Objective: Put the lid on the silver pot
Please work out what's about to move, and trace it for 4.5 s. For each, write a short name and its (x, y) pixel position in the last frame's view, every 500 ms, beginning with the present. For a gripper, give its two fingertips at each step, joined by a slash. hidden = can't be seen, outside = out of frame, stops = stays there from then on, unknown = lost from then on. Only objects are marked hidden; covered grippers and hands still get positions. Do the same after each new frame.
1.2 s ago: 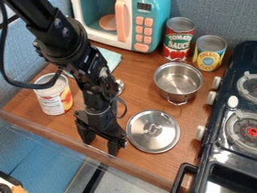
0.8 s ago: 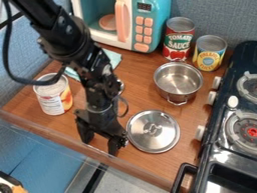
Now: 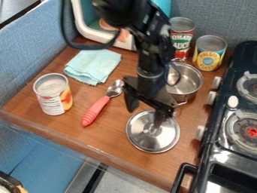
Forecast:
round silver lid: (153, 131) (153, 131) (154, 132) (154, 133) (160, 118) (166, 99) (173, 80) (176, 74) (176, 77) (177, 81)
black robot gripper: (131, 112)/(156, 128) (142, 117)/(163, 133) (146, 123)/(159, 133) (149, 129)/(155, 133) (155, 116)/(160, 118) (162, 97)/(167, 100) (169, 78)/(174, 81) (172, 72)/(178, 75) (173, 75)/(178, 78) (174, 78)/(179, 81)

